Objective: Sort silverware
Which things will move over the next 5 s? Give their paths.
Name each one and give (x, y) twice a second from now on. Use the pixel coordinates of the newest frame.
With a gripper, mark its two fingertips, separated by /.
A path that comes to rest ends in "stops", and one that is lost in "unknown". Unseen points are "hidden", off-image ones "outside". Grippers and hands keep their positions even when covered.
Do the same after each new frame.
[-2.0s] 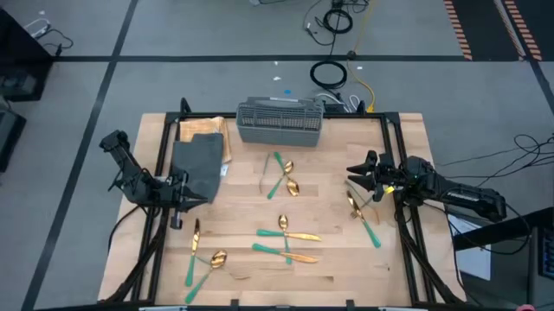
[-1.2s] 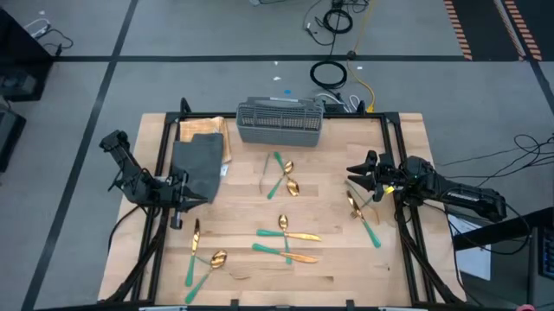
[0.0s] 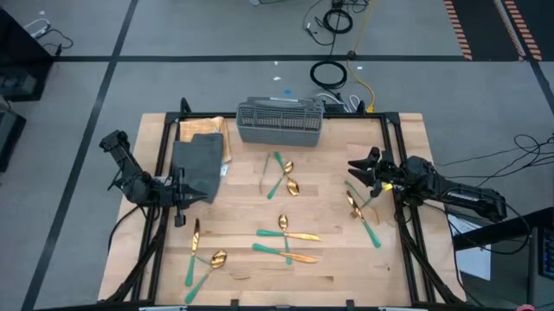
robot's left gripper: (207, 195)/(207, 197) (201, 195)/(201, 198) (184, 170)/(184, 173) (193, 174)/(193, 177) (201, 182)/(201, 184) stops
robot's right gripper: (347, 169)/(348, 163) (355, 177)/(354, 169) (352, 187)/(356, 181) (353, 189)/(360, 182) (350, 188)/(358, 181) (350, 189)/(358, 183) (350, 192)/(355, 187) (352, 189)/(352, 189) (341, 152)/(341, 152) (333, 101)/(333, 101) (320, 105)/(320, 105)

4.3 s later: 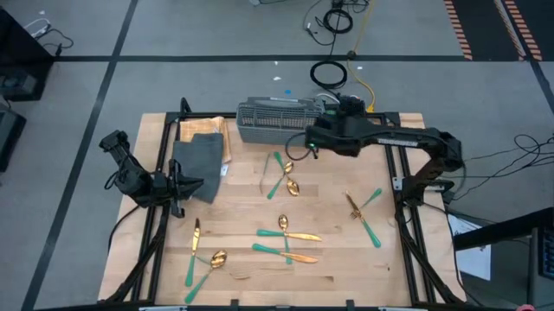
gold fork with green handle: hidden hidden (330, 102) (328, 108) (323, 105) (318, 103) (312, 117) (317, 151) (328, 189) (331, 198) (332, 198)
robot's left gripper: (203, 180)/(203, 183) (204, 180)/(204, 183) (205, 181)/(205, 183) (205, 181)/(205, 183) (205, 181)/(205, 183) (203, 176)/(203, 179) (200, 161)/(201, 162) (202, 160)/(203, 162) stops
robot's right gripper: (339, 111)/(339, 111) (320, 106)/(320, 106) (317, 104)/(317, 104) (314, 110)/(311, 106) (311, 109)/(311, 108) (306, 116)/(306, 116) (289, 149)/(289, 149) (298, 161)/(298, 161) (319, 188)/(319, 188) (309, 195)/(309, 195) (310, 200)/(309, 199)

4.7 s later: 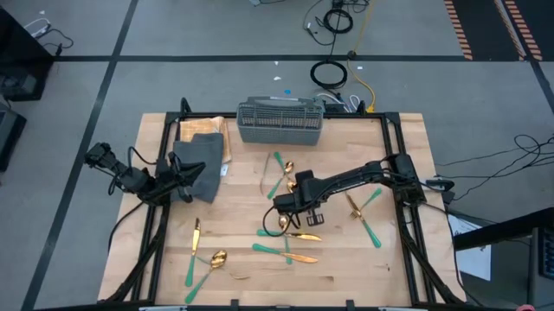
gold fork with green handle: (332, 198) (332, 199) (332, 199) (333, 199) (335, 199) (338, 198) (333, 168) (327, 130) (320, 102) (309, 112) (306, 113)
robot's right gripper: (310, 198)/(309, 197) (310, 201)/(309, 199) (309, 206)/(308, 202) (330, 197)/(329, 190) (335, 201)/(335, 194) (335, 197)/(335, 196) (335, 146)/(335, 146) (338, 84)/(338, 84) (327, 92)/(327, 92) (318, 103)/(318, 103) (319, 106)/(314, 101)

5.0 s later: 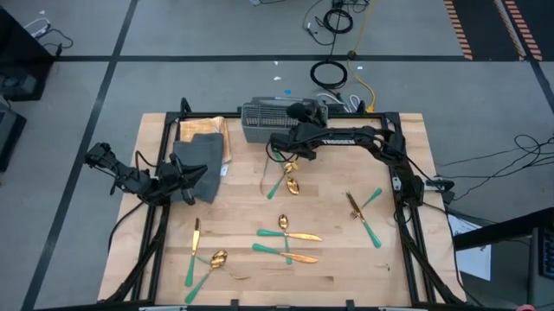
gold spoon with green handle: (286, 238) (286, 238) (286, 238) (286, 238) (286, 238) (286, 238) (287, 238) (287, 229) hidden hidden (271, 98)
gold knife with green handle: (289, 235) (289, 235) (289, 235) (289, 235) (289, 235) (289, 235) (289, 235) (289, 227) (285, 201) (284, 196) (284, 196)
gold knife with green handle: (285, 253) (285, 253) (285, 253) (285, 253) (285, 253) (285, 251) (285, 248) (285, 244) stops
robot's right gripper: (319, 106)/(314, 101) (322, 105)/(323, 98) (344, 180)/(350, 173) (308, 213)/(313, 206) (286, 217)/(288, 209) (282, 219)/(283, 210) (282, 216)/(282, 215) (277, 196)/(277, 196) (285, 149)/(285, 148) (281, 106)/(281, 106) (267, 87)/(267, 87)

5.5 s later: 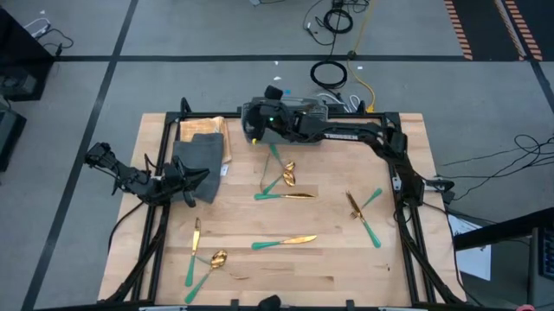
robot's left gripper: (209, 170)/(209, 172) (208, 169)/(209, 171) (208, 169)/(209, 171) (210, 173)/(211, 175) (215, 192)/(215, 194) (217, 218)/(217, 220) (218, 253)/(217, 256) (218, 262)/(218, 264) (212, 265)/(213, 266) (211, 272)/(214, 276) (207, 269)/(213, 274)
robot's right gripper: (251, 104)/(251, 104) (249, 109)/(251, 104) (264, 137)/(265, 130) (277, 177)/(278, 170) (270, 208)/(269, 200) (284, 215)/(284, 208) (285, 217)/(284, 210) (286, 222)/(285, 215) (290, 227)/(288, 220) (296, 228)/(294, 221) (296, 229)/(294, 222)

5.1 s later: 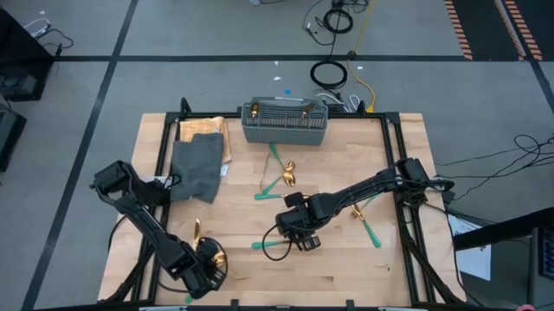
gold spoon with green handle: (206, 276) (207, 274) (208, 271) (222, 229) (225, 159) (221, 141) (238, 193) (259, 239) (260, 162) (249, 107) (251, 96)
robot's left gripper: (208, 269)/(214, 273) (214, 270)/(214, 270) (216, 266)/(216, 266) (231, 219)/(231, 219) (229, 143)/(229, 143) (227, 134)/(227, 134) (241, 184)/(241, 184) (262, 228)/(262, 228) (269, 154)/(269, 154) (253, 98)/(253, 98) (246, 95)/(246, 95)
robot's right gripper: (296, 229)/(294, 222) (296, 235)/(293, 228) (295, 235)/(293, 228) (301, 232)/(299, 225) (305, 227)/(304, 220) (306, 228)/(304, 221) (306, 231)/(304, 224) (304, 233)/(302, 226) (308, 240)/(307, 233) stops

